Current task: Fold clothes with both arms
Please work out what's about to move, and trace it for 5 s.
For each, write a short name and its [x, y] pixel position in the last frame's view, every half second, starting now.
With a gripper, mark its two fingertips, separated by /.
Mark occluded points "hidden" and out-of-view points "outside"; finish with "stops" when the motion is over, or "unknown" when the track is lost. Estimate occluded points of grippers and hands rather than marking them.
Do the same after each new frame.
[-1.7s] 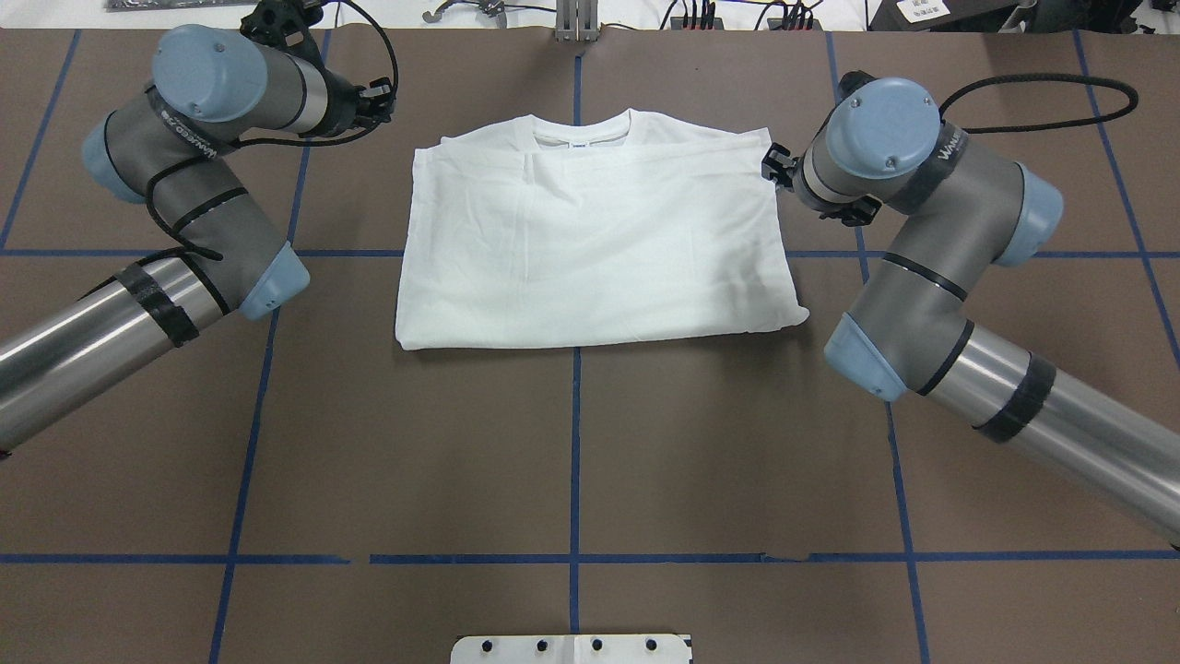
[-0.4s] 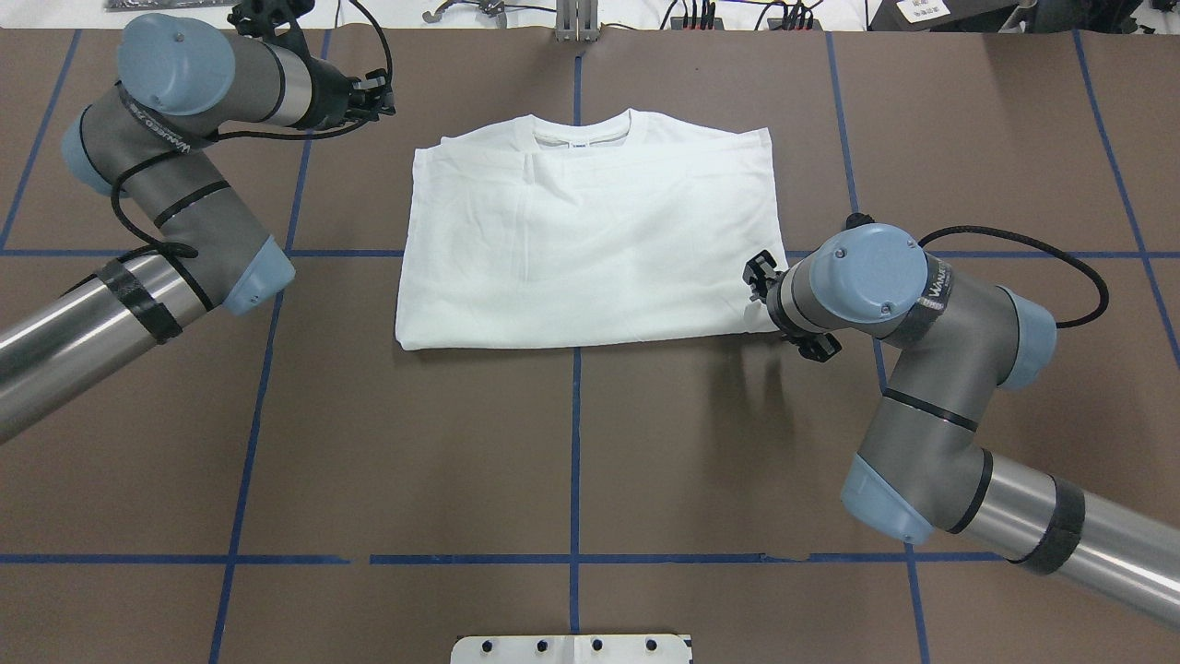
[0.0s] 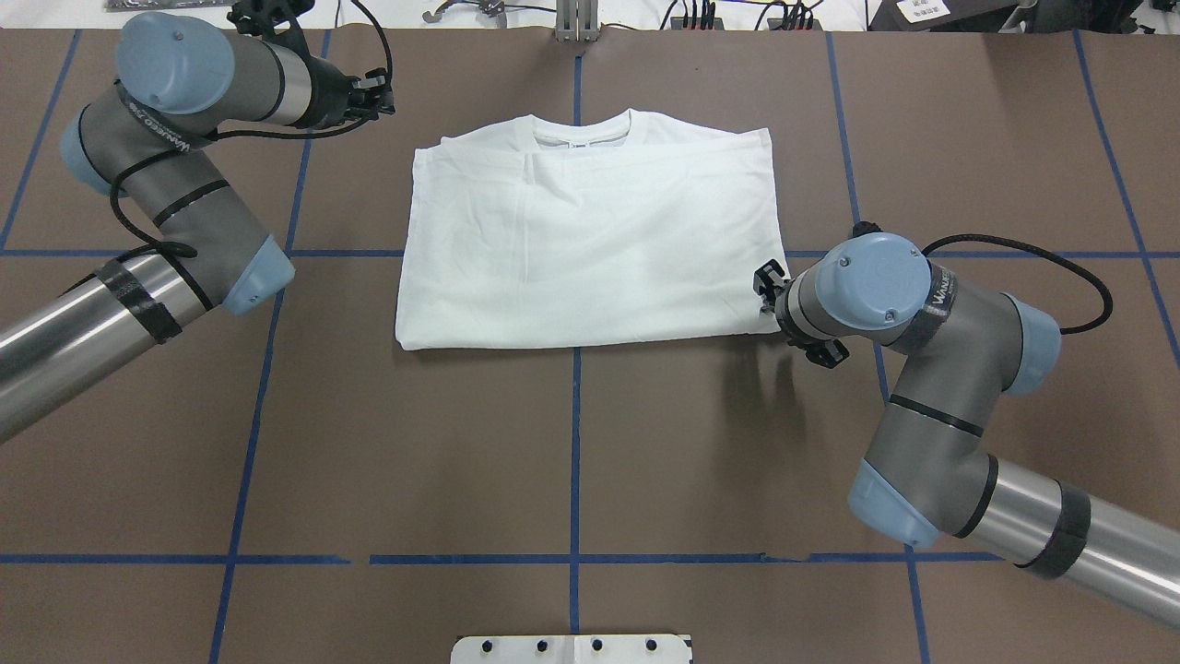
white T-shirt: [596, 234] [596, 234] [599, 242] [639, 319] [674, 400] [687, 454] stops
robot's left gripper: [378, 111]/[393, 105] [378, 111]/[393, 105] [380, 111]/[395, 105] [400, 130]/[415, 123] [434, 208]/[450, 196] [432, 296]/[459, 275] [414, 368]/[449, 339] [440, 413]/[475, 385] [455, 413]/[484, 390] [448, 402]/[470, 385] [452, 379]/[452, 378]
robot's right gripper: [769, 306]/[794, 339] [779, 318]/[790, 332] [790, 340]/[790, 340] [774, 461]/[774, 461] [777, 623]/[778, 623] outside [759, 423]/[819, 486] [776, 275]/[832, 329] [780, 259]/[835, 311] [773, 250]/[828, 301] [766, 245]/[821, 297]

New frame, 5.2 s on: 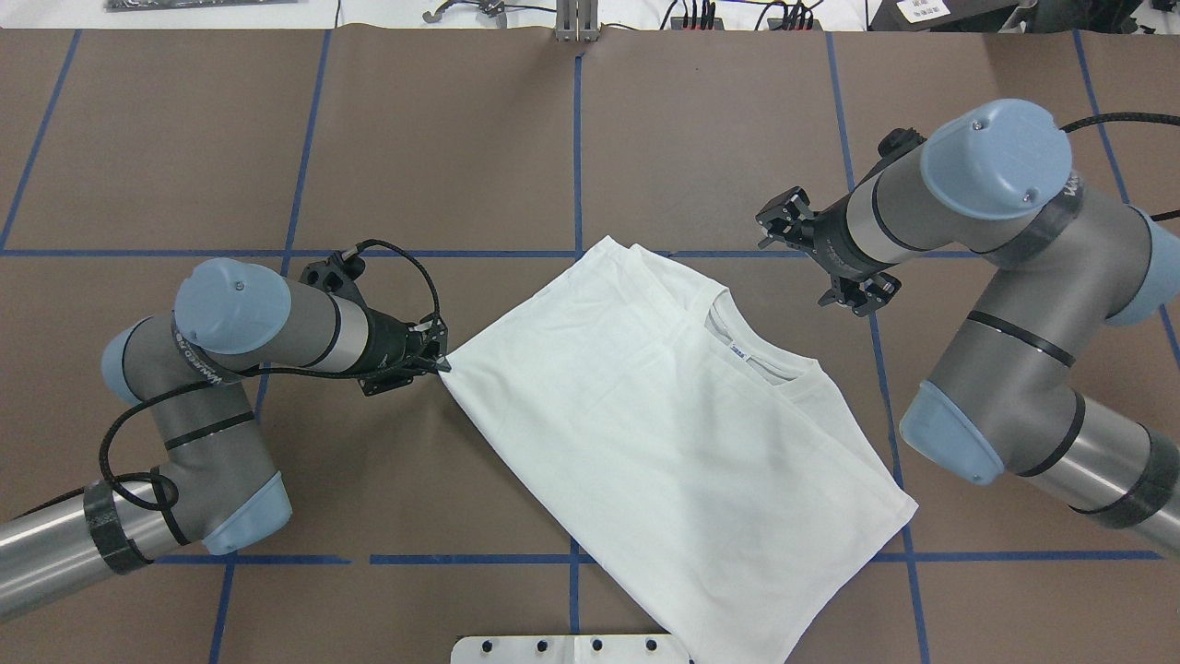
white T-shirt: [680, 446] [627, 395] [576, 338] [564, 304] stops
robot's left gripper: [445, 366]/[446, 365] [424, 272]/[425, 272] [438, 155]/[439, 154] [456, 107]/[457, 107] [433, 134]/[459, 118] [417, 155]/[444, 138] [412, 158]/[439, 141] stops
robot's right gripper: [766, 245]/[821, 296] [767, 245]/[822, 296] [768, 247]/[822, 298] [759, 253]/[813, 303] [698, 304]/[750, 354] [651, 385]/[704, 432] [653, 417]/[705, 460] [659, 425]/[699, 457] [660, 427]/[695, 456] [673, 438]/[679, 443] [675, 436]/[677, 438]

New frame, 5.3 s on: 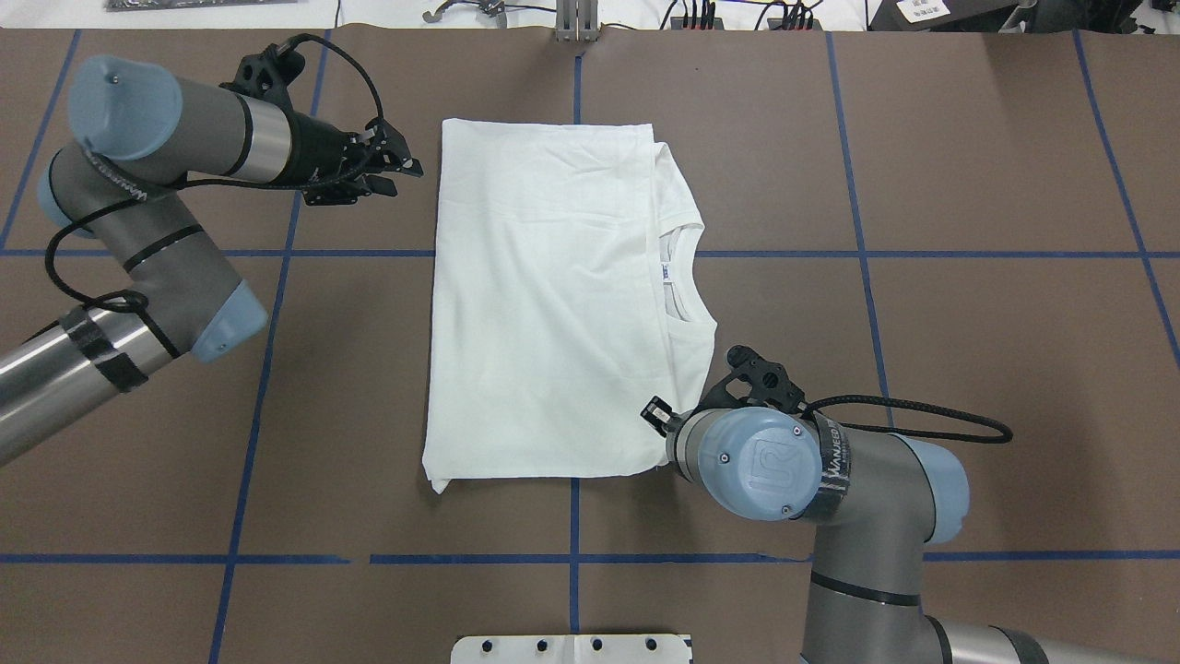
white T-shirt: [560, 303] [566, 310] [575, 322] [577, 324] [577, 325] [577, 325] [577, 325] [577, 325] [575, 344] [573, 393] [571, 387]
robot's left gripper: [397, 186]/[421, 168] [384, 273]/[408, 252] [408, 337]/[433, 315] [425, 393]/[451, 371] [444, 448]/[474, 422] [441, 480]/[473, 453] [439, 507]/[471, 480] [454, 502]/[459, 497] [458, 505]/[460, 503] [446, 559]/[448, 557] [433, 524]/[435, 522]
robot's right gripper: [677, 437]/[680, 439] [686, 443]/[688, 445] [698, 449]/[700, 451] [698, 453]/[701, 455] [698, 454]/[700, 456] [697, 454]/[700, 456] [695, 455]/[698, 457] [695, 455]/[697, 457] [693, 456]/[695, 458] [704, 511]/[706, 513] [720, 476]/[723, 479]

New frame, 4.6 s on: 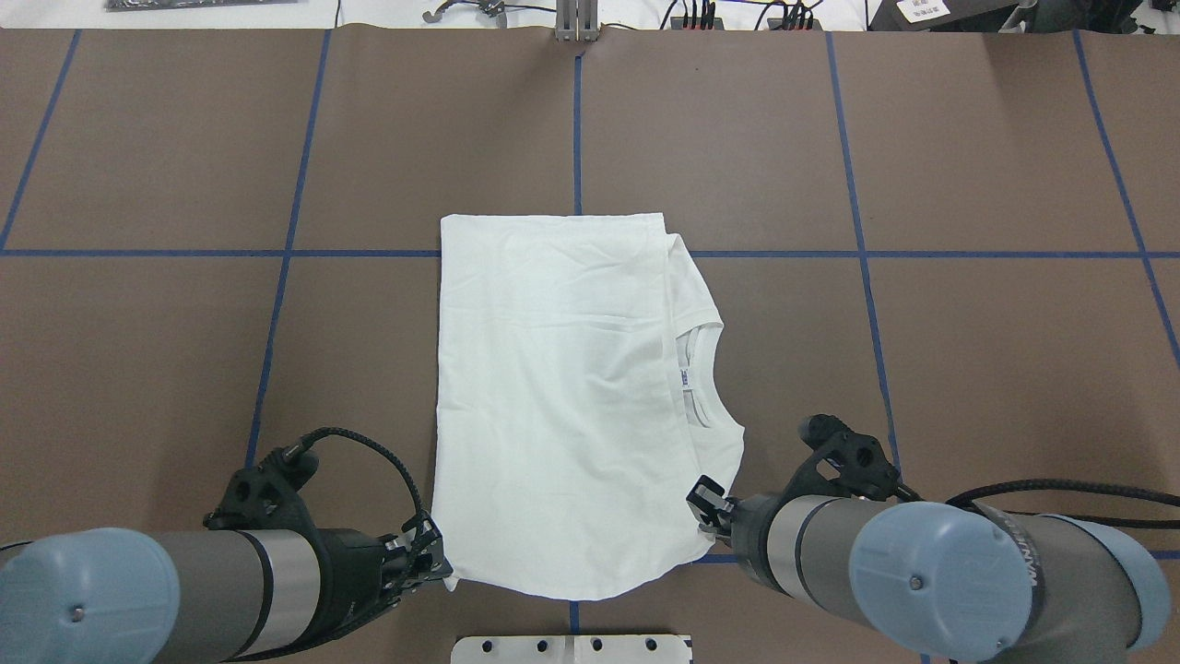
white T-shirt: [573, 406] [570, 382] [572, 340] [576, 328] [574, 302] stops
robot's left gripper: [444, 564]/[446, 562] [432, 498]/[434, 496] [432, 366]/[434, 365] [435, 281]/[438, 280] [437, 217]/[439, 216] [379, 170]/[427, 154] [311, 165]/[372, 154] [102, 118]/[170, 133] outside outside outside
robot's right gripper: [707, 517]/[709, 519] [716, 459]/[719, 461] [701, 346]/[704, 348] [691, 272]/[694, 273] [677, 219]/[680, 220] [701, 142]/[745, 158] [808, 130]/[874, 146] [991, 152]/[1069, 153] outside outside outside

